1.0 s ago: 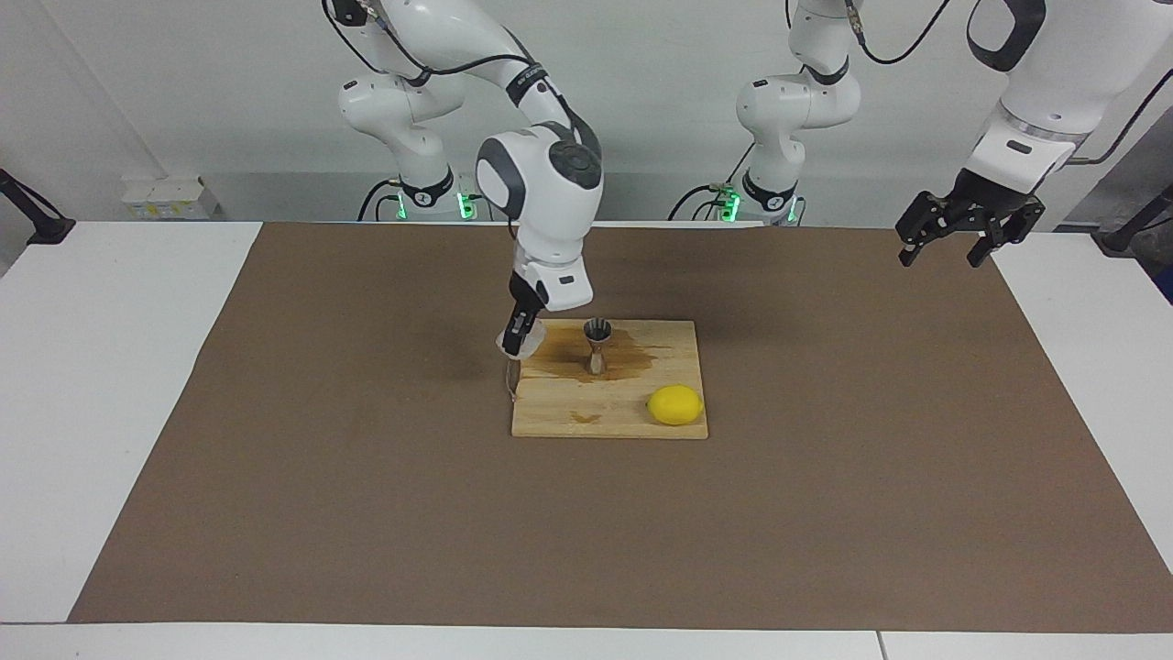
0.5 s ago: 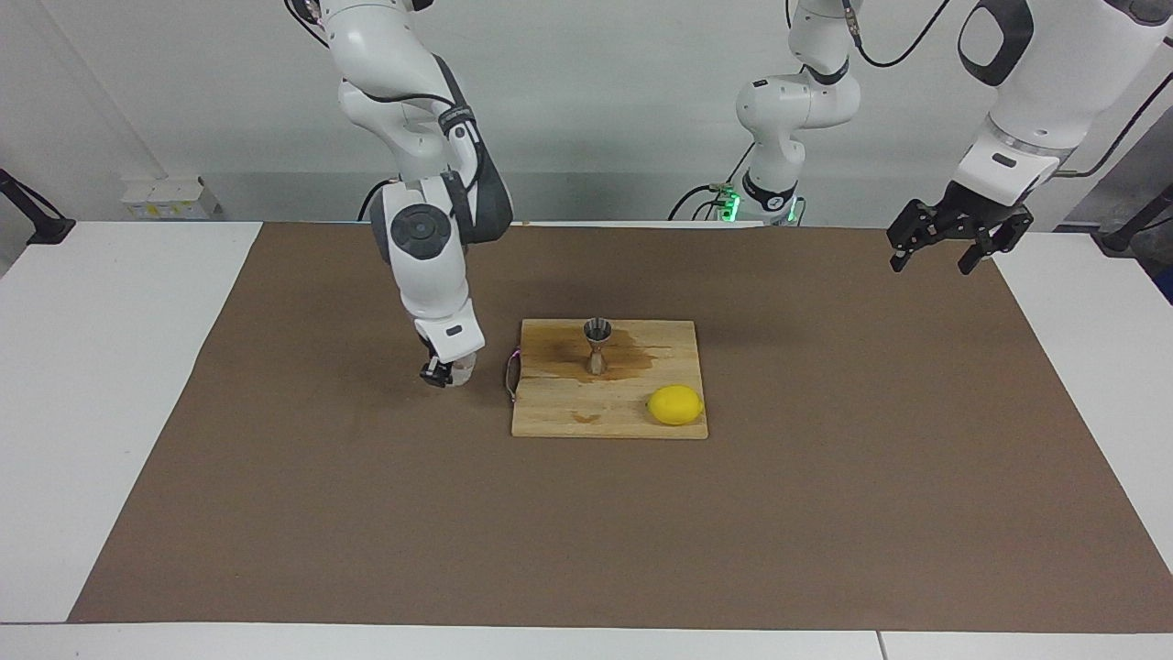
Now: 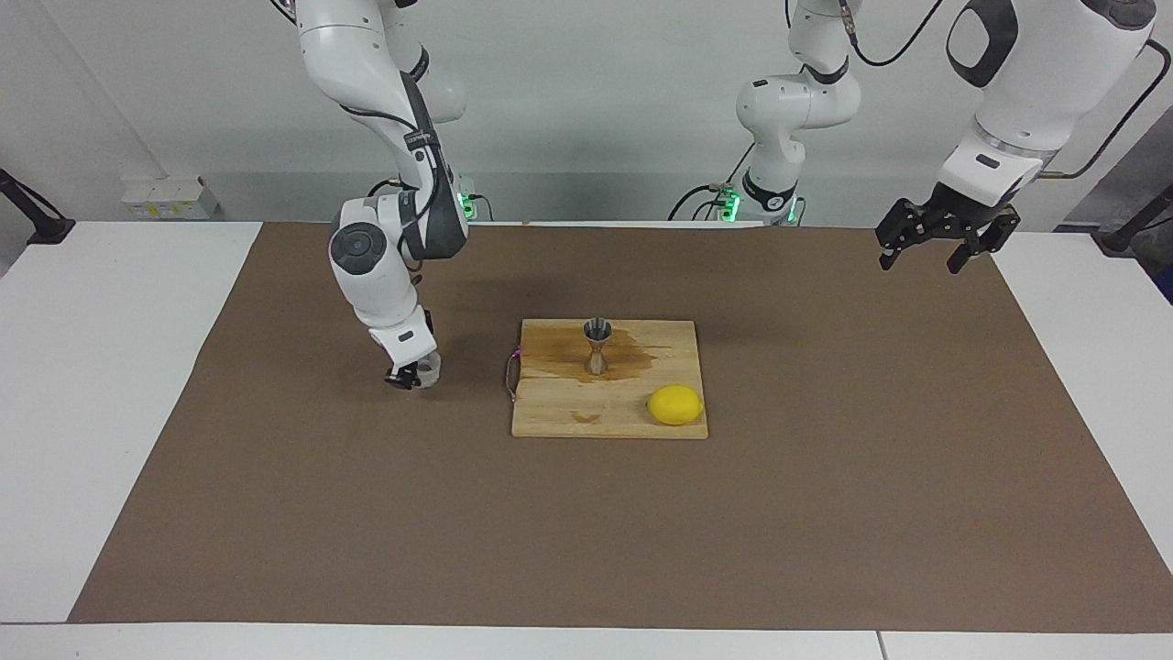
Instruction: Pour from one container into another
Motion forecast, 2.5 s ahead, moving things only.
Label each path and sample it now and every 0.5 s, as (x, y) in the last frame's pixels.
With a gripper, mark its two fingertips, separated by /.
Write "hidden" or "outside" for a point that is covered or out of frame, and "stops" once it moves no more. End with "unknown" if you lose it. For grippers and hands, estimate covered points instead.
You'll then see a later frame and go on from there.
robot's right gripper: (415, 384)/(424, 360) (400, 388)/(417, 346) (379, 373)/(405, 331) (361, 354)/(409, 318) (347, 326)/(416, 312) (325, 273)/(392, 279)

